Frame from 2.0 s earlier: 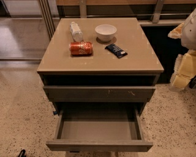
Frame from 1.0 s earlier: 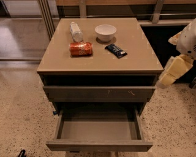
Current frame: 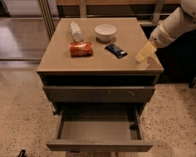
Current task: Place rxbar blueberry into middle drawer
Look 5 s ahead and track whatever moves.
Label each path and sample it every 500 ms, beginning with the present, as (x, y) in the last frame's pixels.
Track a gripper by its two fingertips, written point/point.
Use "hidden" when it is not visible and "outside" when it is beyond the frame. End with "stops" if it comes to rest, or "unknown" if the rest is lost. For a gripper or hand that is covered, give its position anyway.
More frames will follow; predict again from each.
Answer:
dark blue snack bar: (116, 51) (116, 51) (116, 51) (116, 51) (116, 51) (116, 51) (116, 51) (116, 51) (116, 51) (115, 50) (114, 45)
robot gripper with yellow fingers: (136, 63)/(136, 59) (132, 57)/(132, 54) (127, 55)/(127, 52) (121, 56)/(121, 52) (114, 56)/(115, 52) (110, 56)/(112, 51) (108, 59)/(110, 54) (109, 60)/(111, 54) (110, 58)/(112, 52) (112, 54)/(114, 49) (112, 48)/(112, 45)

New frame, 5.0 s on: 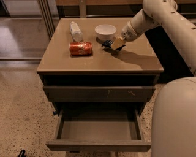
dark blue snack bar: (114, 45) (112, 46) (114, 50) (119, 55) (125, 62) (124, 69) (125, 74) (123, 76) (121, 84) (122, 96) (124, 107)
robot gripper with yellow fingers: (112, 48)/(112, 45) (111, 49)/(111, 46) (114, 53)/(114, 49) (120, 58)/(120, 54) (127, 66)/(127, 61) (126, 73)/(127, 69) (125, 78)/(126, 74) (123, 81)/(124, 76) (121, 89)/(123, 84) (121, 101)/(123, 96) (122, 110)/(124, 105)

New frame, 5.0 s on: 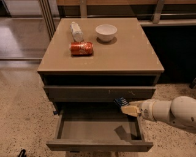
dark blue snack bar: (124, 107) (124, 112) (124, 114) (122, 116) (116, 120) (110, 122) (109, 123) (110, 125) (114, 131) stops
robot gripper with yellow fingers: (122, 110)/(124, 105) (122, 115)/(124, 111) (122, 117)/(124, 113) (121, 119)/(122, 115) (115, 122)/(117, 119) (109, 124)/(111, 121) (108, 125)/(110, 121) (107, 125)/(110, 121) (105, 125)/(109, 119) (103, 126)/(108, 119) (103, 125)/(108, 119)

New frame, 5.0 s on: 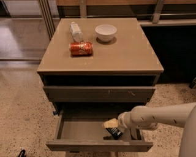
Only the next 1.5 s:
robot gripper with yellow fingers: (103, 125)/(108, 119) (104, 126)/(110, 120) (106, 127)/(111, 121) (113, 125)/(117, 119)

